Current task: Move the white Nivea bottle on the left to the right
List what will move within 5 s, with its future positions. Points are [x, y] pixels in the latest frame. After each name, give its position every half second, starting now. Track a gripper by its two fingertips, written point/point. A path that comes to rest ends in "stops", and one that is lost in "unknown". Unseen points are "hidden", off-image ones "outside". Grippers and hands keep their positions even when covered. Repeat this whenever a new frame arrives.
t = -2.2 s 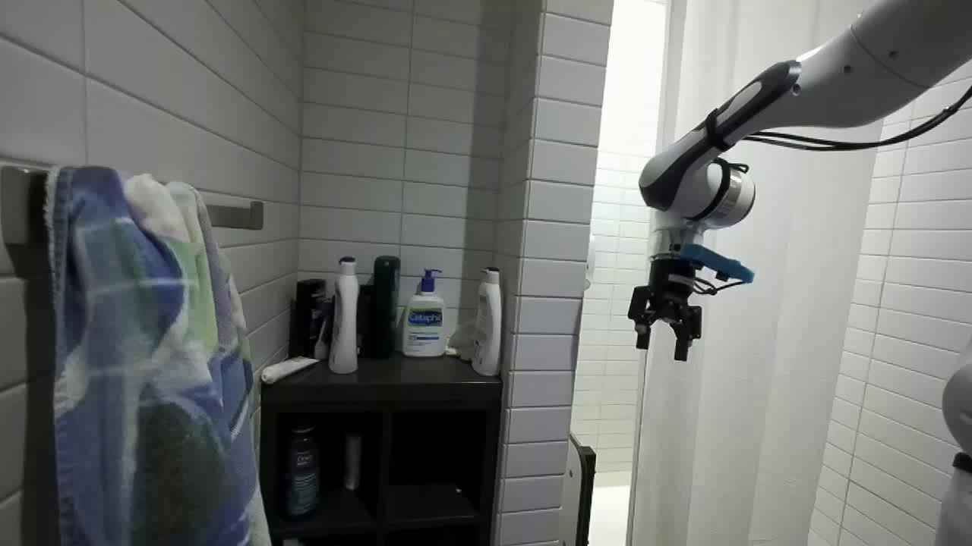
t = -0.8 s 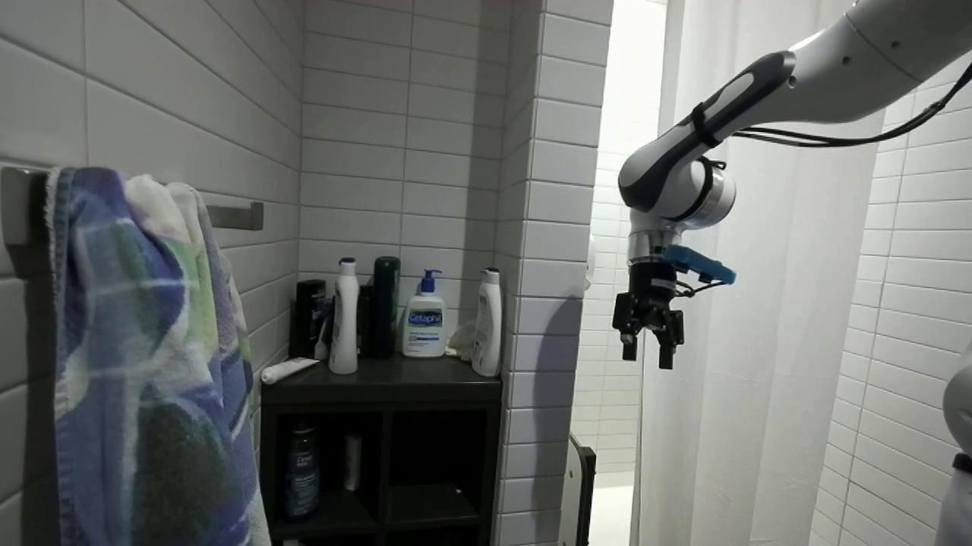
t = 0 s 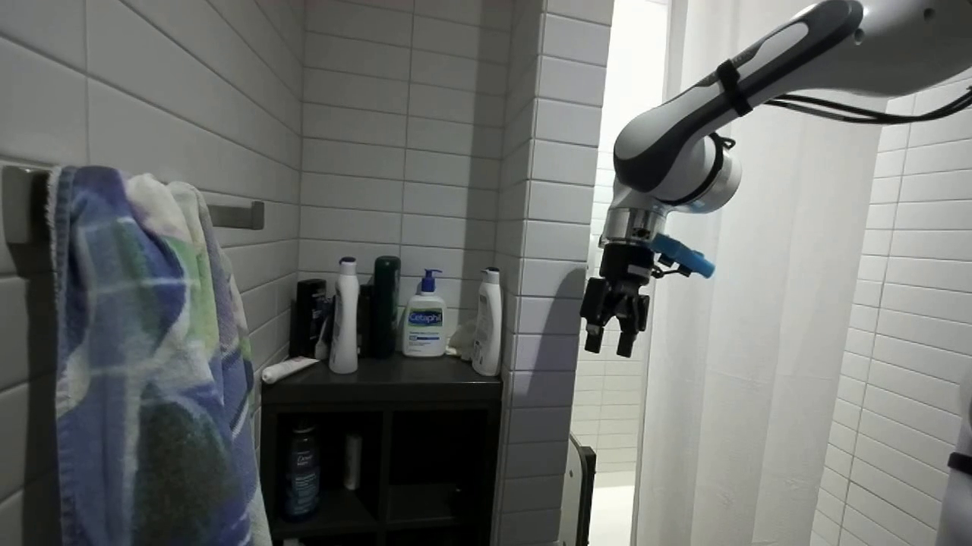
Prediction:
gripper: [621, 357]/[592, 353] [588, 351]/[562, 349] [564, 348]/[541, 349] [531, 368]/[507, 375] [490, 326]/[459, 315] [470, 322]/[436, 308] [470, 336]/[436, 324] [467, 334]/[433, 322] [415, 328]/[376, 321] [358, 302]/[308, 307] [375, 275]/[328, 280]

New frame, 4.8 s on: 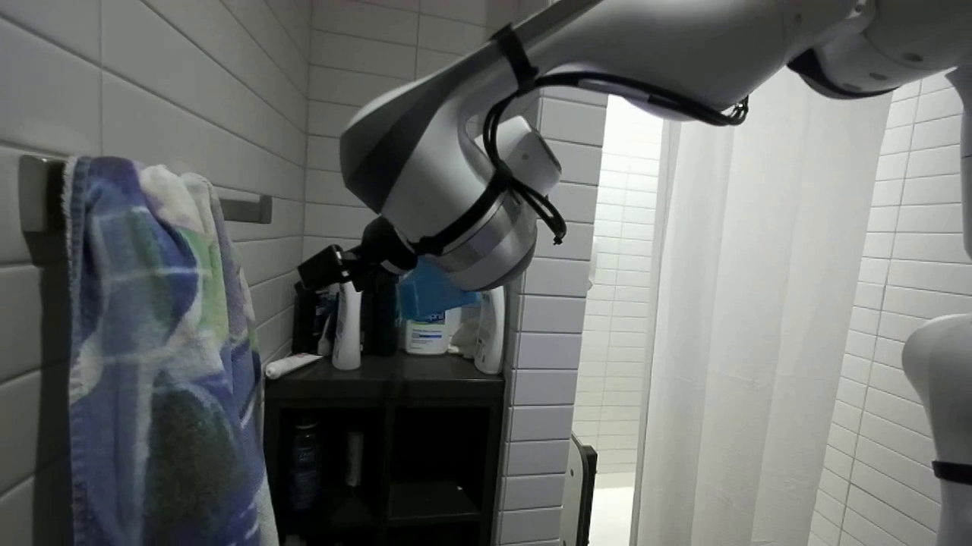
gripper: [353, 287]/[301, 294] [402, 267]/[359, 271] [377, 292]/[329, 296] [380, 305]/[333, 308] [371, 306]/[326, 308] [358, 307]/[314, 308] [347, 318]/[303, 318] [346, 319]/[302, 318] [342, 321]/[297, 321] [320, 322]/[273, 322] [328, 321]/[282, 322]

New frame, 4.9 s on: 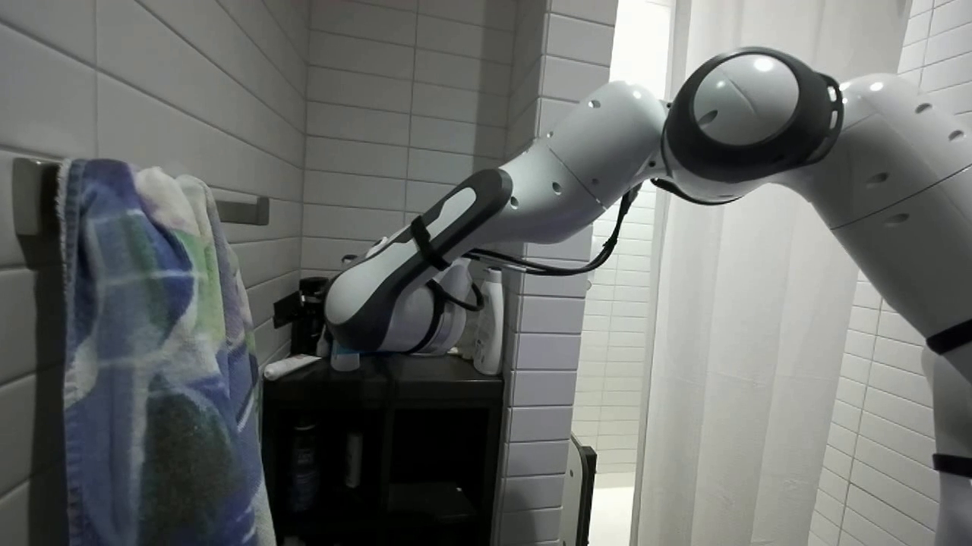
gripper: [326, 322]/[279, 322] [342, 318]/[297, 319] [351, 316]/[307, 317] [357, 319]/[313, 322] [362, 321]/[318, 326] [366, 321]/[323, 326] [367, 317]/[325, 323] [364, 315]/[322, 320] [362, 316]/[320, 319] [359, 318]/[316, 321] [355, 318]/[312, 322]

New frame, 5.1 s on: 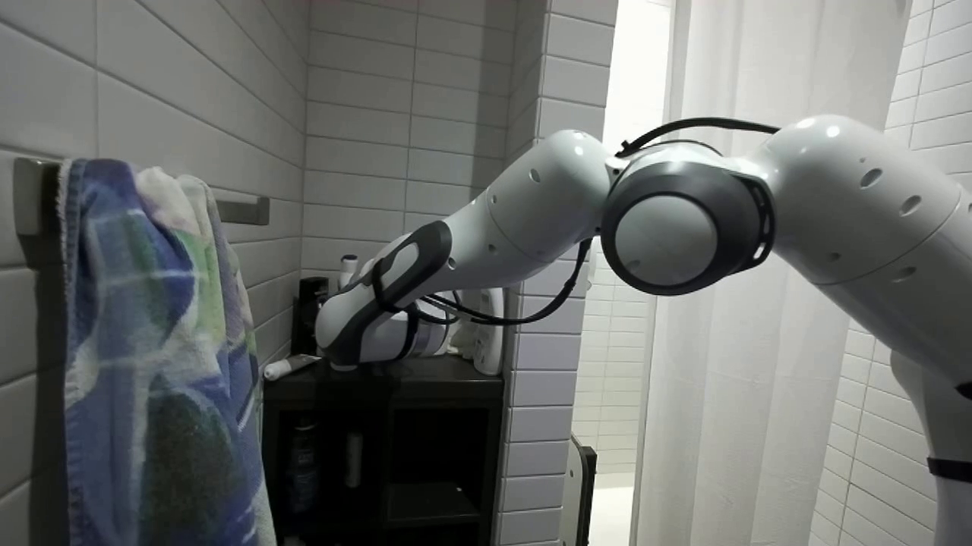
white Nivea bottle: [345, 317] [339, 315] [326, 315] [308, 315] [308, 315] [308, 315] [308, 315] [306, 311] [304, 300] [310, 295] [331, 284]
gripper: [354, 318]/[312, 322] [348, 320]/[305, 323] [338, 318]/[294, 322] [328, 320]/[291, 323] [318, 319]/[303, 320] [315, 319]/[301, 320] [312, 319]/[298, 320] [316, 317]/[303, 318] [314, 306]/[300, 307] [312, 277]/[298, 277] [338, 264]/[324, 264]

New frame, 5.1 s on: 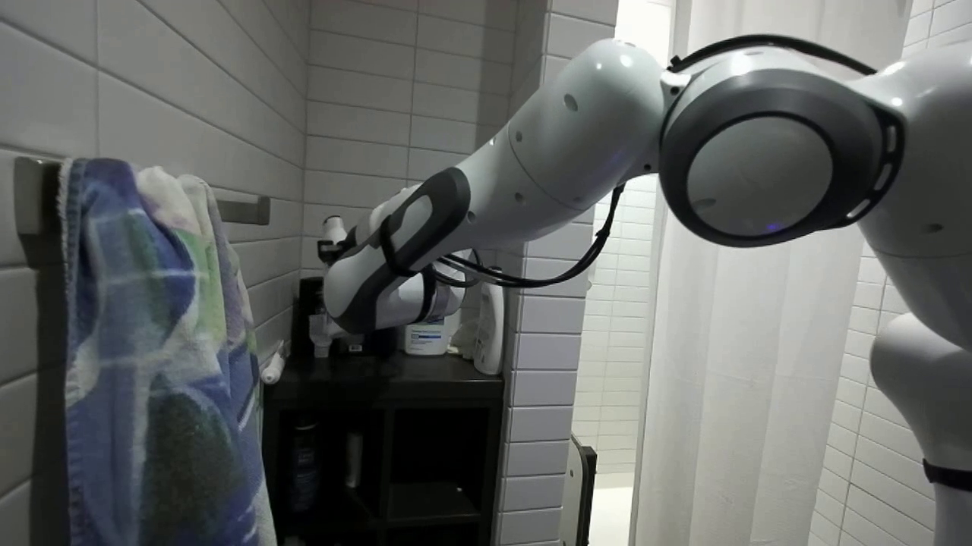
white Nivea bottle: [339, 279] [354, 259] [372, 275] [402, 287] [424, 292] [439, 295] [443, 304] [444, 310] [446, 314] [455, 317] [459, 319]
gripper: [346, 259]/[332, 259] [358, 236]/[343, 235] [379, 252]/[364, 252] [410, 264]/[397, 263] [432, 269]/[419, 268] [451, 276]/[438, 275] [456, 282]/[443, 281] [446, 286]/[433, 287] [454, 293]/[440, 293] [466, 295]/[454, 295] [464, 295]/[451, 295]

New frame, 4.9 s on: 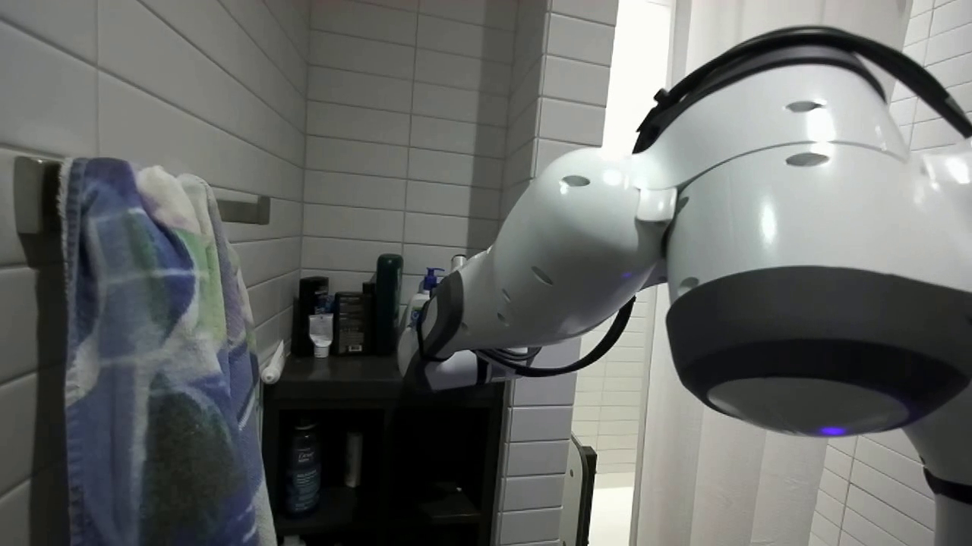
gripper: [465, 295]/[452, 295] [465, 297]/[452, 296] [471, 301]/[458, 301] [472, 301]/[457, 301] [482, 289]/[446, 287] [476, 288]/[434, 286] [470, 291]/[426, 287] [472, 275]/[429, 273] [467, 201]/[423, 200] [446, 123]/[395, 117] [403, 124]/[346, 110]

